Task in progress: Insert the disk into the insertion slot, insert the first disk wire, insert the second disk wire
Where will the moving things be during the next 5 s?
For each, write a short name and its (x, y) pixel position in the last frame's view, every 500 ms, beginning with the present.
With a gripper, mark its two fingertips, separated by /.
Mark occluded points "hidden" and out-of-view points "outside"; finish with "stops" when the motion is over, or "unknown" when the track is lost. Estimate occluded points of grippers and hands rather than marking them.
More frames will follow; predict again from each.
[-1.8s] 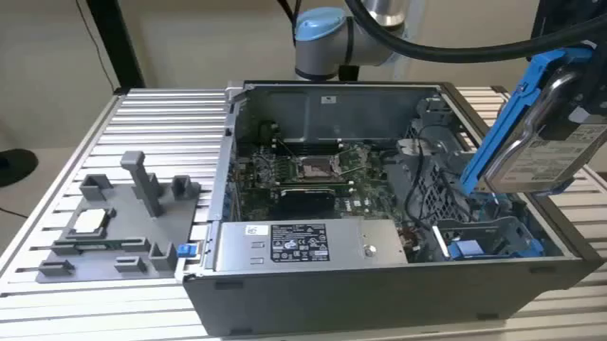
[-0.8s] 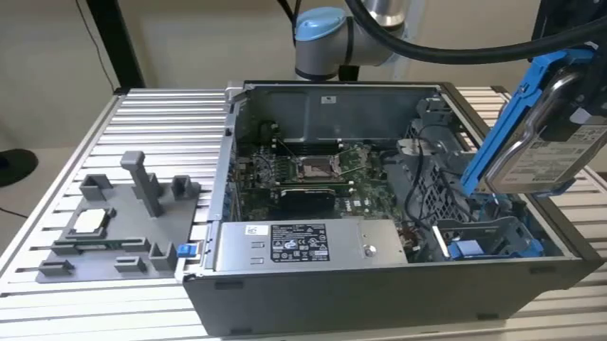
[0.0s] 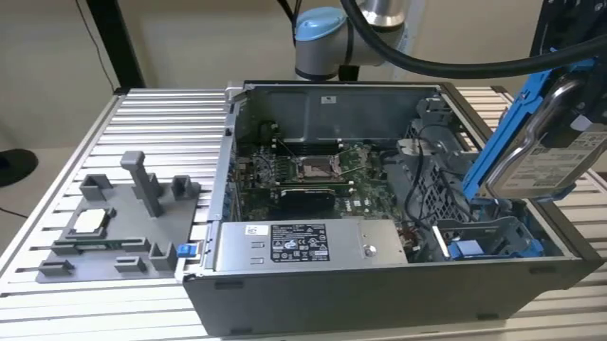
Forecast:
hard disk in blue caddy: (546, 132) (545, 133) (544, 134) (542, 136) (539, 140) (537, 143) (534, 146) (533, 148) (533, 148) (532, 150) (528, 155)
gripper: (544, 133)/(544, 133) (542, 136)/(542, 136) (541, 137)/(541, 137) (540, 138)/(540, 138) (538, 141)/(538, 141) (535, 146)/(535, 146) (532, 150)/(532, 150) (531, 151)/(531, 151) (531, 151)/(531, 151) (531, 151)/(531, 151) (527, 156)/(527, 156)

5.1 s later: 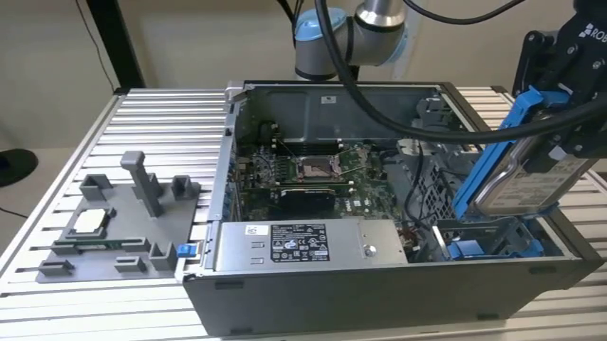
hard disk in blue caddy: (527, 156) (523, 163) (518, 171) (513, 178) (508, 184) (505, 188) (502, 193) (499, 197) (497, 200) (496, 201) (481, 227)
gripper: (527, 158)/(527, 158) (525, 164)/(525, 164) (520, 171)/(520, 171) (516, 177)/(516, 177) (511, 183)/(511, 183) (508, 187)/(508, 187) (505, 191)/(505, 191) (501, 196)/(501, 196) (497, 201)/(497, 201) (496, 202)/(496, 202) (483, 167)/(526, 226)

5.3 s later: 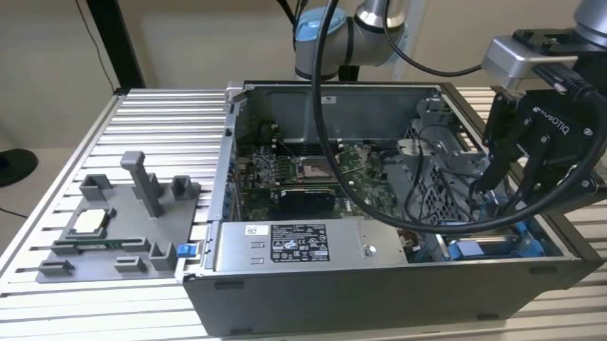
gripper: (483, 167)/(526, 226) (485, 163)/(529, 222) (489, 157)/(535, 216) (492, 152)/(540, 211) (494, 149)/(542, 209) (494, 149)/(542, 209) (494, 149)/(542, 208) (492, 147)/(539, 205) (489, 143)/(535, 200) (485, 138)/(529, 192) (485, 137)/(529, 190)

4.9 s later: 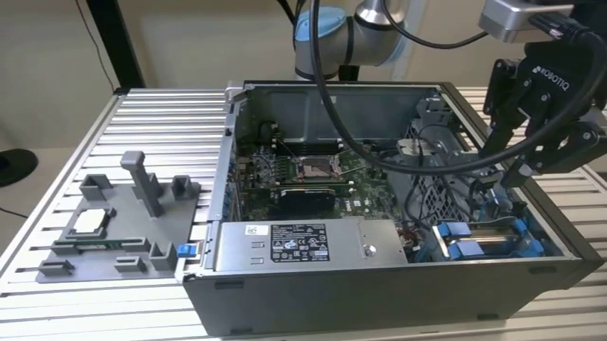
gripper: (485, 137)/(529, 190) (483, 139)/(527, 190) (480, 143)/(525, 194) (478, 147)/(523, 198) (475, 149)/(520, 200) (474, 151)/(519, 201) (486, 176)/(496, 187) (489, 183)/(489, 183) stops

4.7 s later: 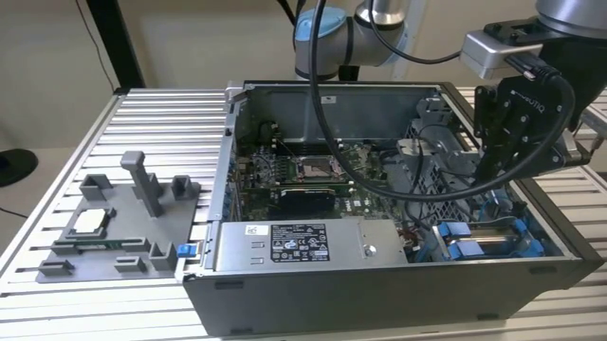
black disk wire with connector: (476, 185) (476, 185) (476, 185) (477, 187) (477, 190) (479, 192) (481, 195) (483, 197) (485, 200) stops
gripper: (488, 181)/(488, 181) (487, 180)/(487, 180) (488, 180)/(488, 180) (490, 182)/(490, 182) (496, 189)/(496, 189) (503, 197)/(503, 197) (511, 206)/(511, 206) (517, 215)/(517, 215) (518, 218)/(518, 218) stops

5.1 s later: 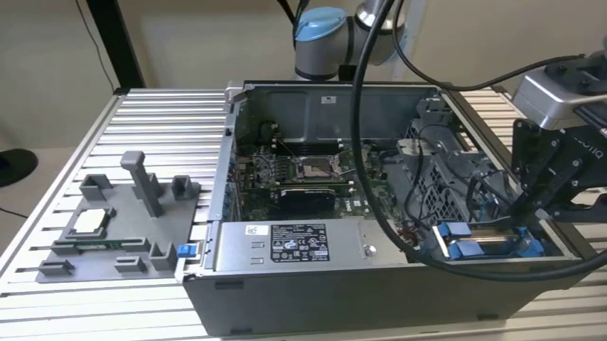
gripper: (522, 216)/(522, 216) (522, 216)/(522, 216) (521, 218)/(521, 218) (518, 217)/(518, 217) (518, 216)/(518, 216) (518, 216)/(518, 216) (517, 216)/(517, 216) (516, 215)/(516, 215) (514, 210)/(514, 210) stops

